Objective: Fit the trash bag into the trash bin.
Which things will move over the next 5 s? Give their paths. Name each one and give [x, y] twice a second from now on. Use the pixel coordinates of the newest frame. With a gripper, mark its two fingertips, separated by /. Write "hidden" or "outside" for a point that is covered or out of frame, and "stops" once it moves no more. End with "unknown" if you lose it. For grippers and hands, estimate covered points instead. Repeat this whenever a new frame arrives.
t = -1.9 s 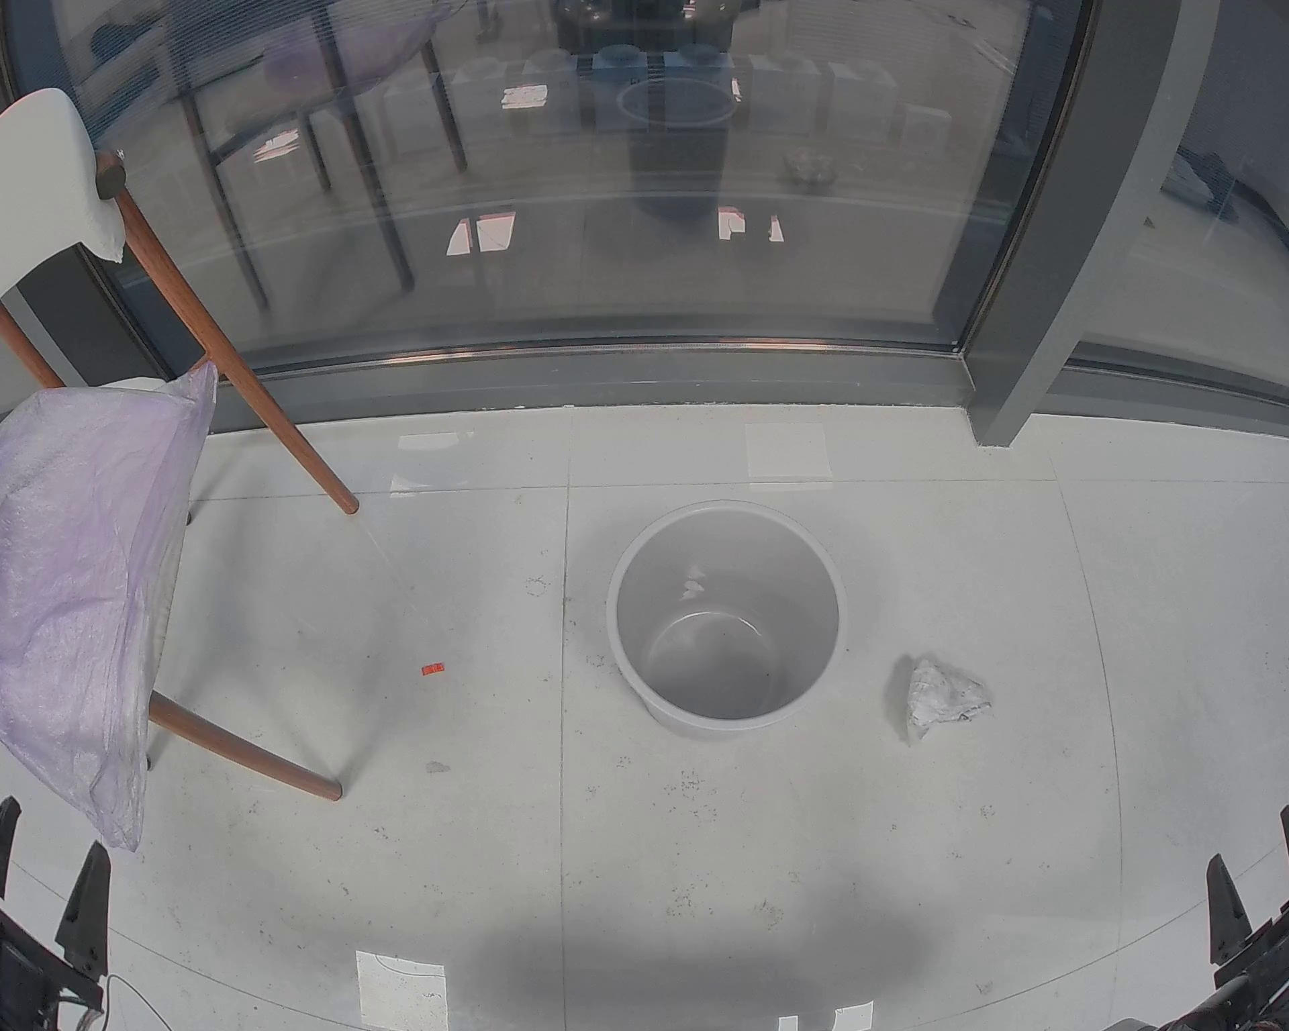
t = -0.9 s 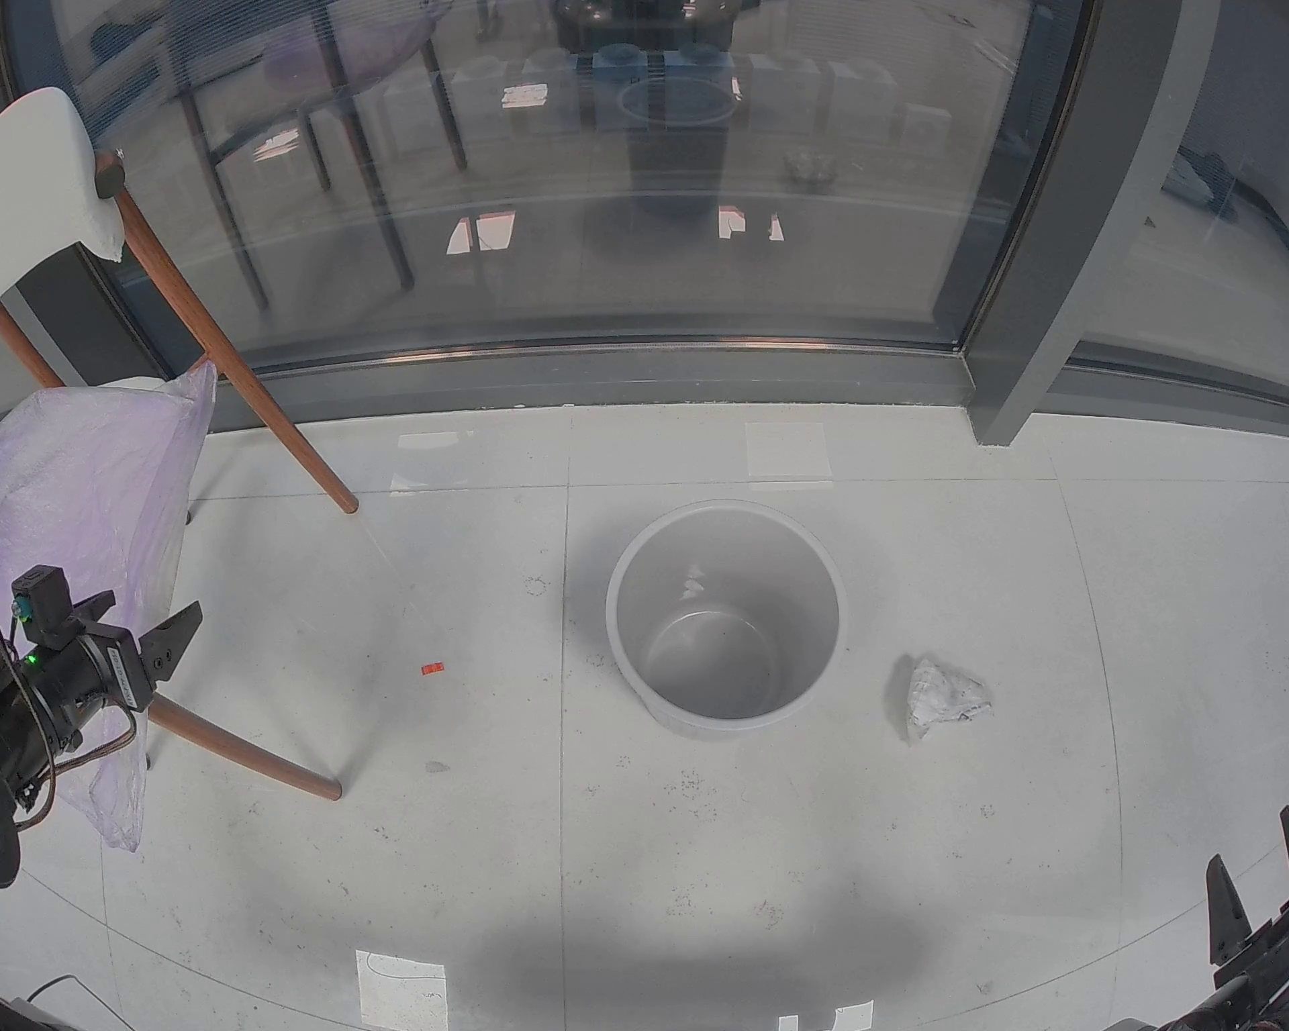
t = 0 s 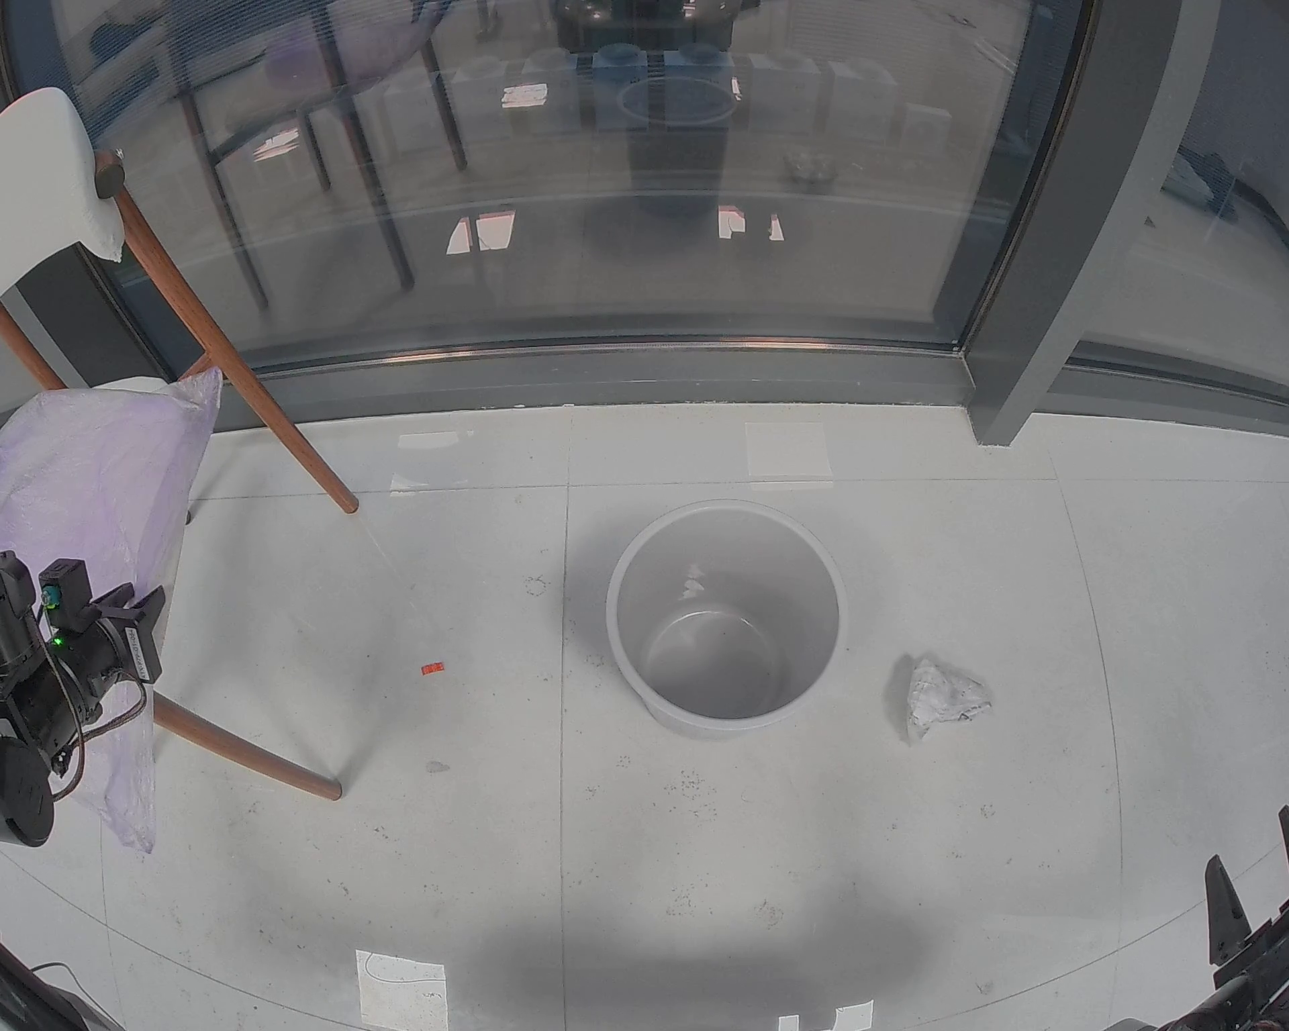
translucent purple trash bag: [89, 582] [81, 568] [102, 565] [124, 562] [203, 555] [368, 572] [501, 618] [584, 644] [564, 650] [544, 656] [537, 665]
robot's left gripper: [132, 593]/[160, 595] [110, 560]/[113, 560] [75, 501]/[78, 500] [99, 484]/[101, 482] [224, 468]/[225, 466] [383, 535]/[381, 533] [438, 504]/[436, 502] [453, 525]/[452, 523] [481, 551]/[480, 550] [493, 568]/[493, 567] [506, 608]/[506, 608]

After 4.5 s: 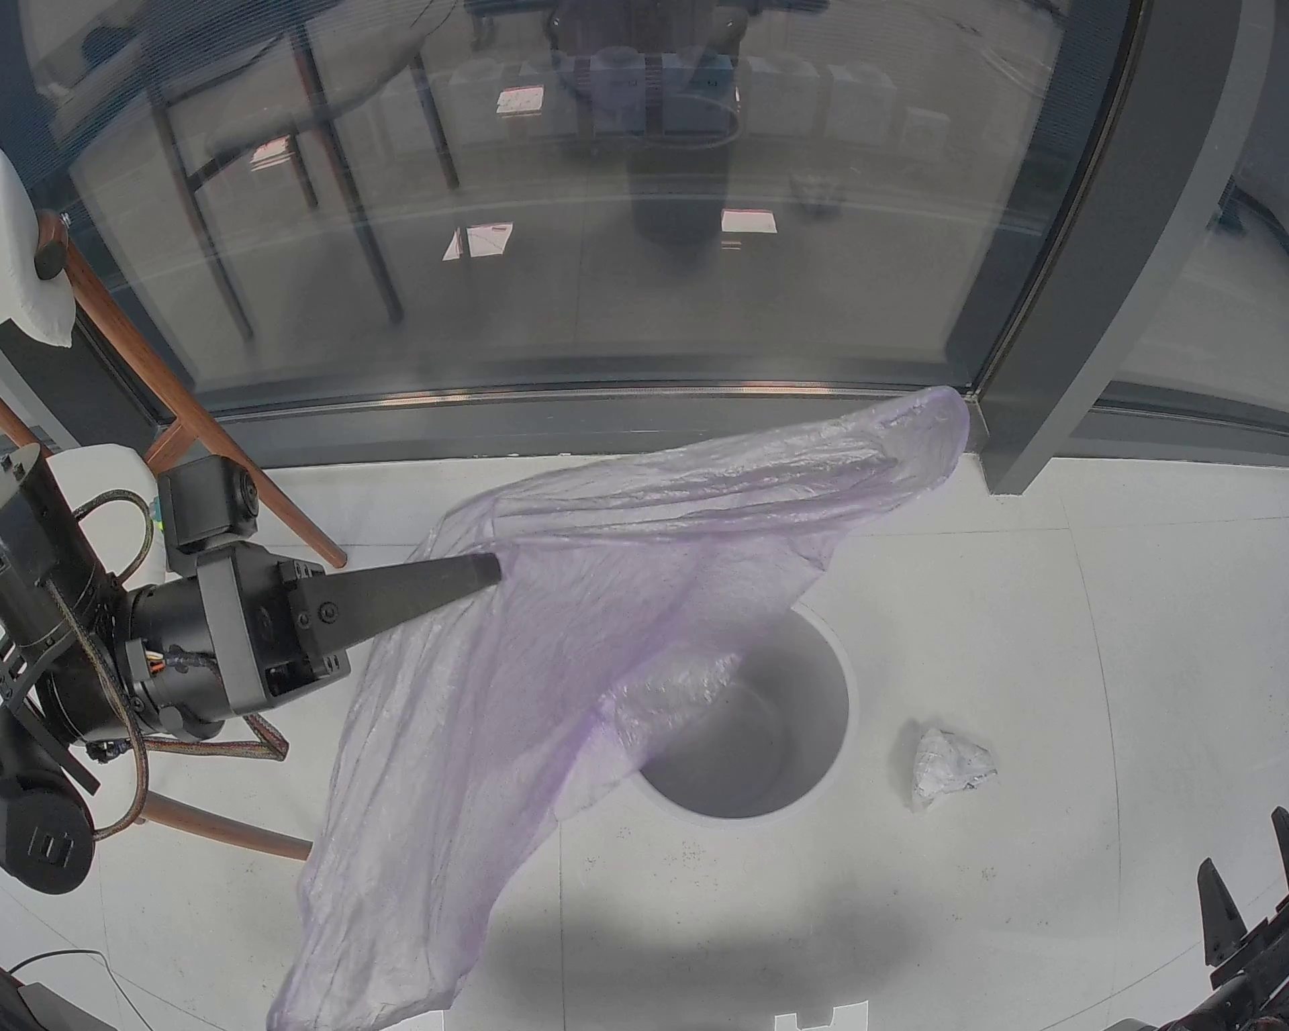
translucent purple trash bag: [544, 656] [537, 665] [547, 678] [625, 706] [666, 743] [670, 766] [685, 748] [713, 713] [745, 693] [745, 698] [745, 703]
robot's left gripper: [493, 568]/[493, 567] [506, 608]/[506, 608] [537, 606]/[536, 607] [591, 643]/[591, 645] [614, 699]/[614, 701] [631, 696]/[632, 698] [667, 633]/[668, 634] [766, 606]/[768, 606] [819, 636]/[822, 636] [849, 683]/[852, 683] [827, 623]/[829, 623]

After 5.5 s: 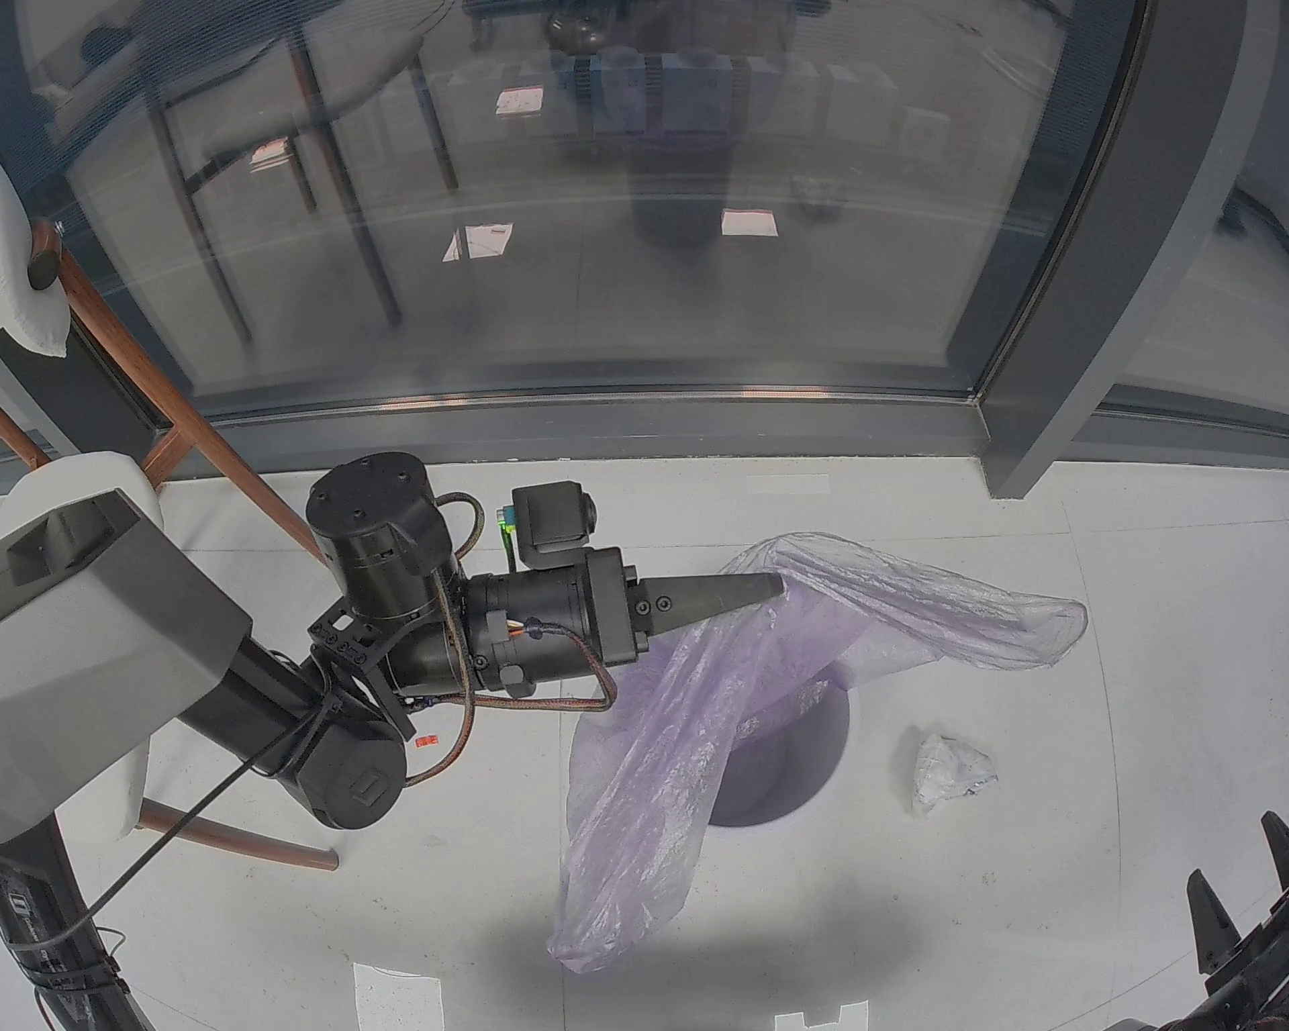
translucent purple trash bag: [745, 709] [745, 711] [741, 703] [705, 723] [686, 741] [668, 759] [667, 761] [676, 754] [677, 756] [677, 764] [677, 768]
robot's left gripper: [772, 584]/[774, 583] [764, 584]/[766, 583] [759, 566]/[761, 564] [761, 564]/[763, 562] [714, 615]/[715, 614] [674, 640]/[675, 640] [676, 632]/[678, 632] [689, 619]/[690, 618] [696, 618]/[698, 617] [698, 626]/[699, 626] [698, 632]/[700, 632]
robot's right gripper: [1197, 871]/[1265, 820] [1164, 894]/[1234, 833] [1219, 797]/[1274, 746] [1138, 763]/[1172, 769] [1040, 764]/[1097, 775] [939, 692]/[1001, 736] [902, 736]/[981, 761] [929, 912]/[1009, 881] [784, 796]/[800, 793] [707, 803]/[712, 802] [649, 774]/[654, 773]

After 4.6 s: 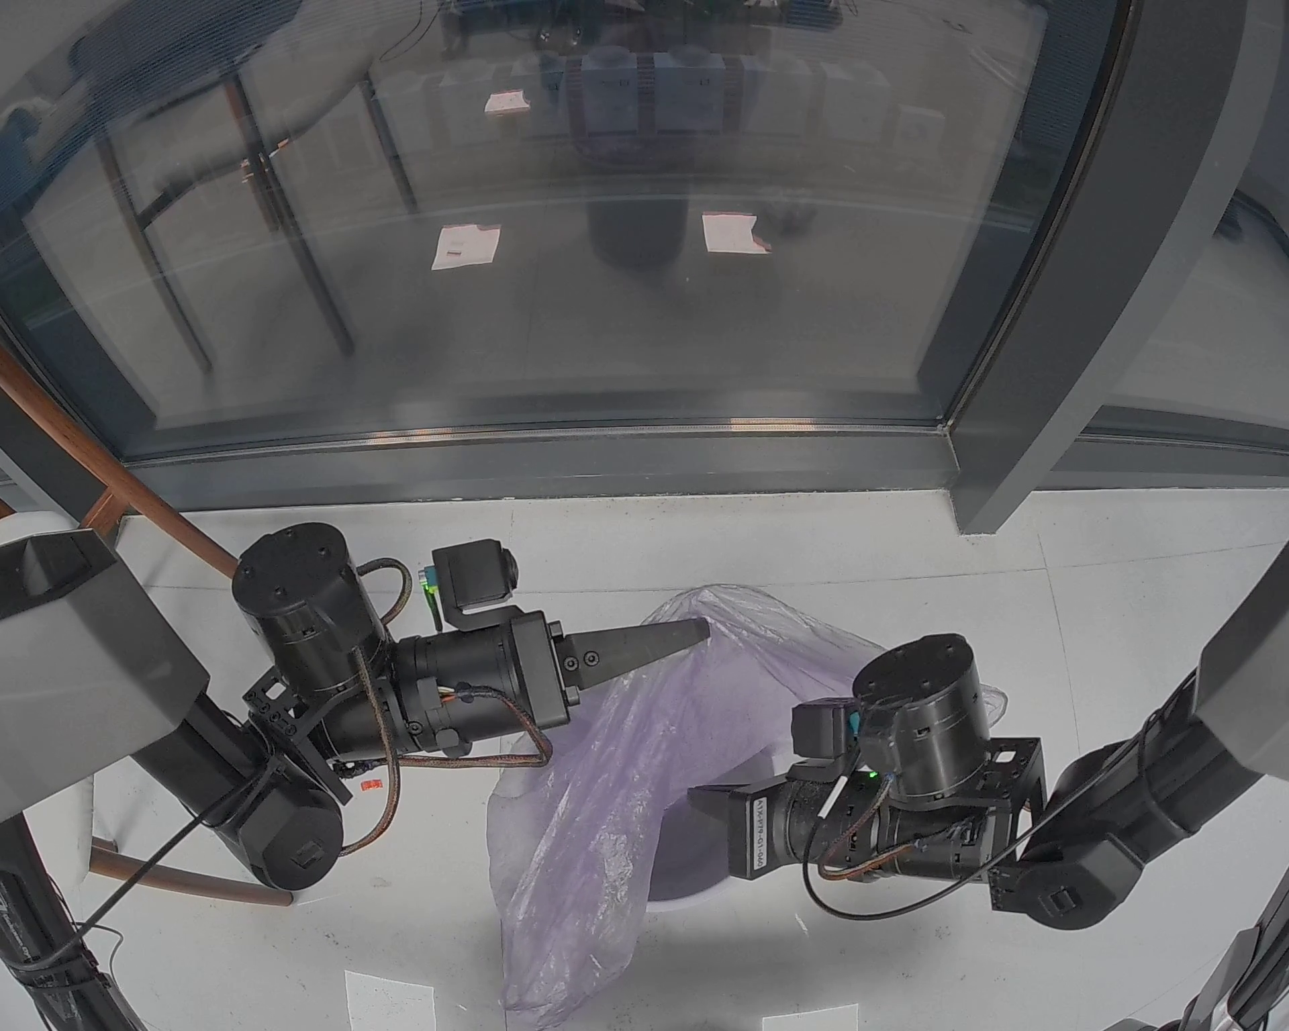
translucent purple trash bag: [677, 765] [677, 769] [684, 787] [685, 766] [687, 743] [694, 748] [684, 738] [684, 735] [683, 751] [681, 767] [676, 769]
robot's left gripper: [698, 628]/[700, 627] [698, 635]/[700, 634] [706, 657]/[707, 657] [700, 603]/[702, 602] [698, 570]/[699, 569] [716, 609]/[718, 608] [681, 588]/[682, 588] [666, 590]/[668, 590] [682, 612]/[685, 612] [682, 632]/[685, 633] [679, 644]/[682, 646]
robot's right gripper: [694, 797]/[699, 796] [647, 779]/[651, 778] [659, 782]/[663, 781] [659, 785]/[663, 784] [671, 805]/[675, 804] [679, 779]/[683, 778] [682, 806]/[687, 805] [779, 805]/[783, 805] [785, 781]/[789, 782] [734, 729]/[811, 758] [736, 660]/[812, 744]

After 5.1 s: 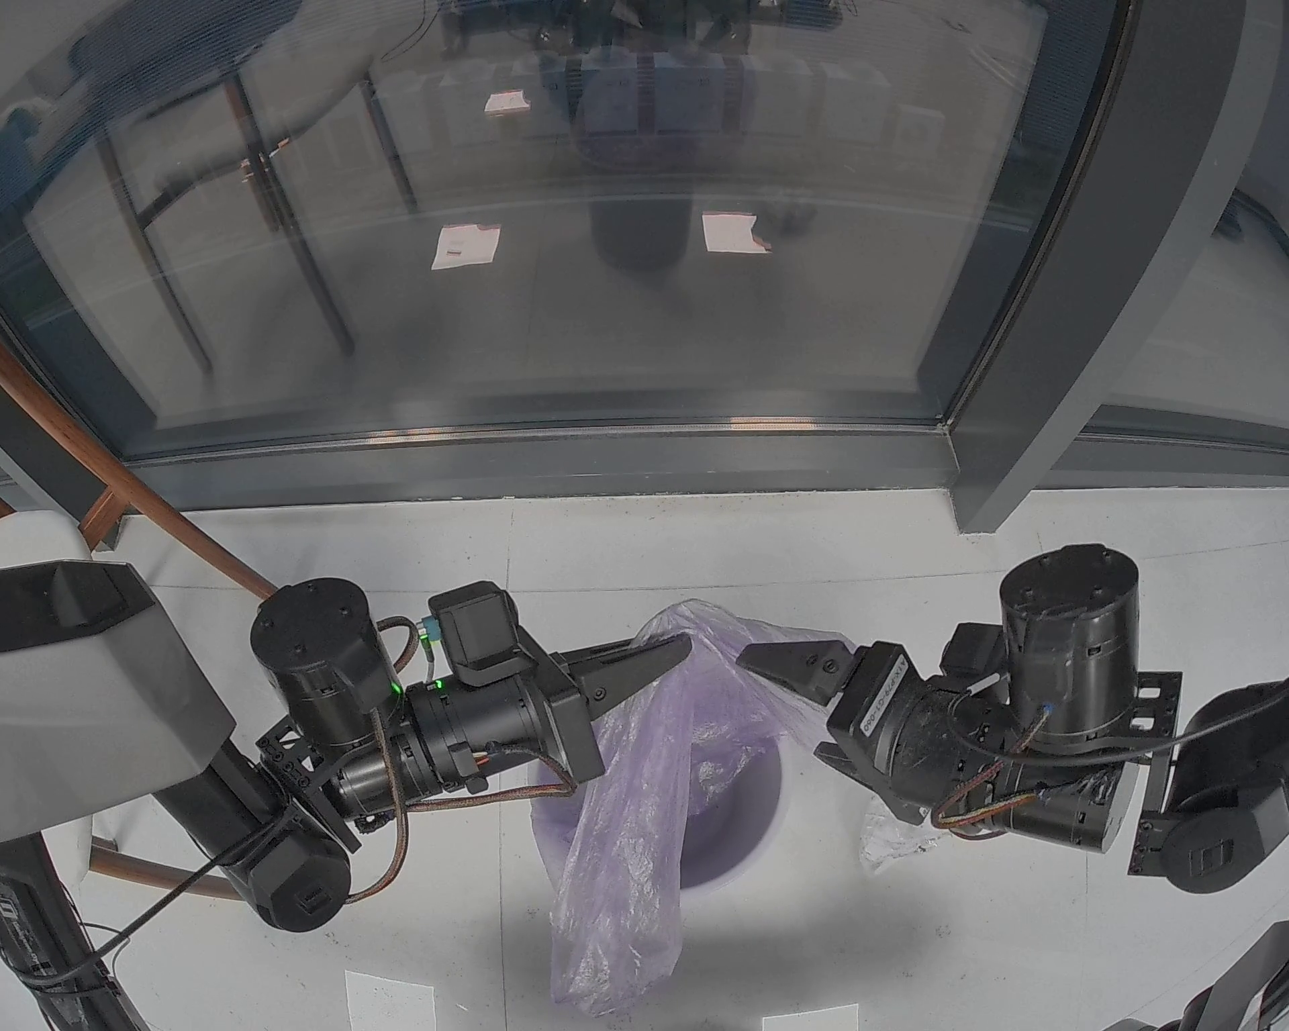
translucent purple trash bag: [675, 769] [675, 763] [672, 761] [671, 759] [670, 755] [668, 746] [667, 737] [670, 739] [673, 759] [669, 770] [671, 784]
robot's left gripper: [679, 641]/[682, 643] [678, 630]/[682, 632] [678, 628]/[682, 630] [678, 626]/[682, 628] [674, 621]/[678, 623] [672, 609]/[675, 610] [663, 580]/[667, 581] [664, 582]/[668, 583] [690, 635]/[694, 637] [676, 669]/[680, 671] [674, 676]/[678, 678]
robot's right gripper: [745, 661]/[819, 749] [735, 629]/[769, 775] [700, 636]/[740, 770] [724, 623]/[762, 755] [733, 635]/[778, 758] [730, 640]/[779, 753] [695, 642]/[750, 755] [729, 633]/[777, 741] [717, 647]/[762, 740] [763, 688]/[766, 693] [805, 760]/[809, 764]

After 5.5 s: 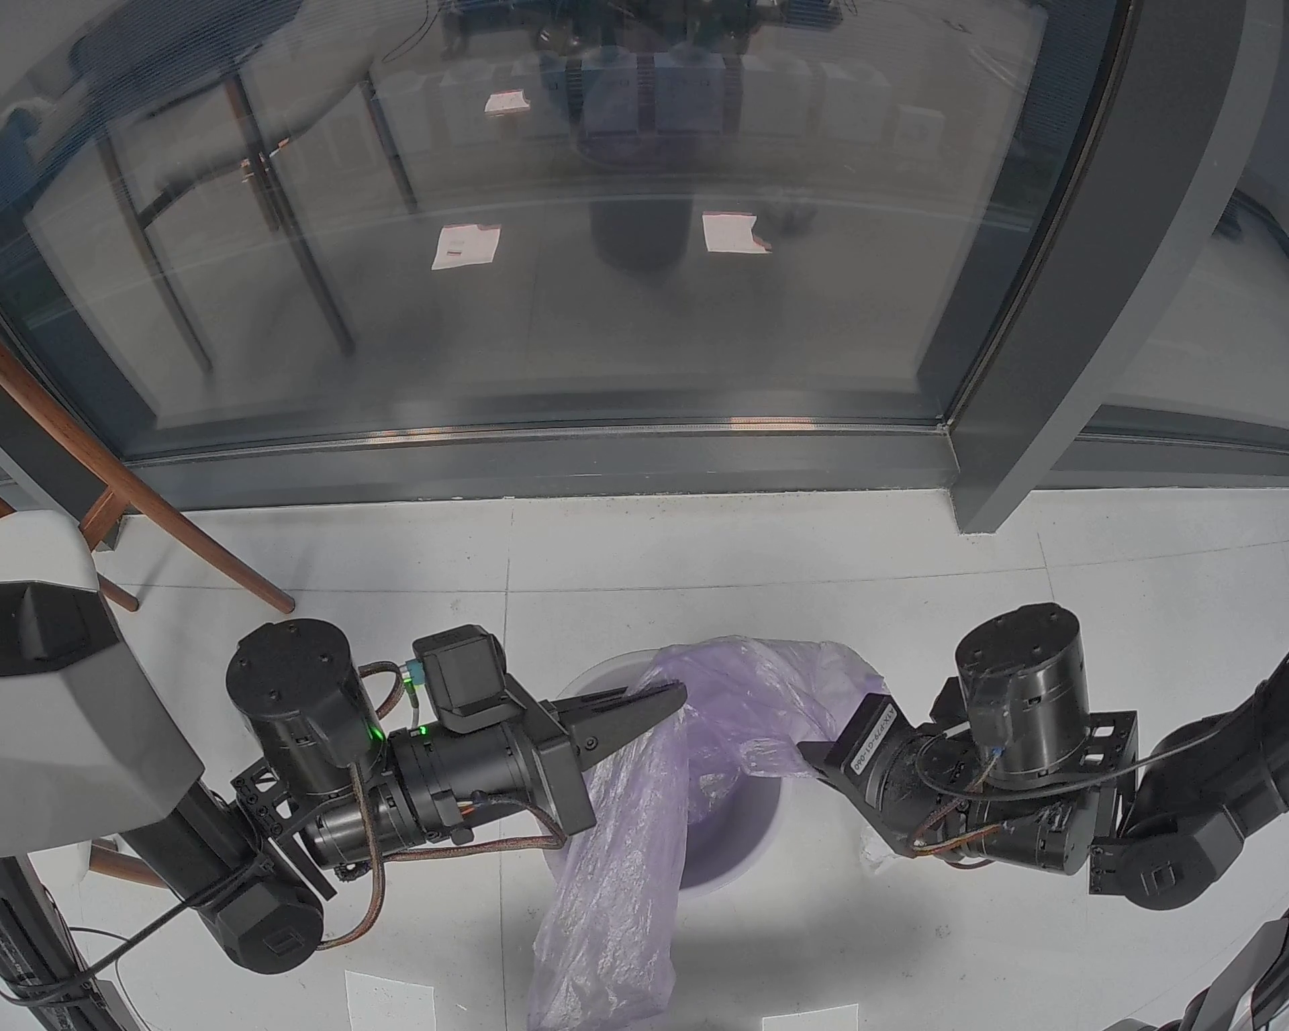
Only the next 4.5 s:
translucent purple trash bag: [673, 797] [669, 799] [669, 808] [669, 810] [670, 811] [671, 815] stops
robot's left gripper: [674, 689]/[678, 692] [620, 664]/[696, 683] [570, 725]/[642, 745] [523, 740]/[591, 752] [524, 780]/[594, 794] [546, 770]/[617, 779] [571, 767]/[641, 775] [576, 823]/[643, 846] [588, 811]/[648, 824] [556, 782]/[560, 783]
robot's right gripper: [797, 755]/[800, 758] [806, 756]/[809, 760] [828, 767]/[831, 771] [829, 767]/[833, 770] [830, 772]/[833, 776] [822, 780]/[826, 783] [825, 791]/[828, 794] [824, 795]/[828, 798] [818, 802]/[822, 805] [830, 805]/[834, 807]

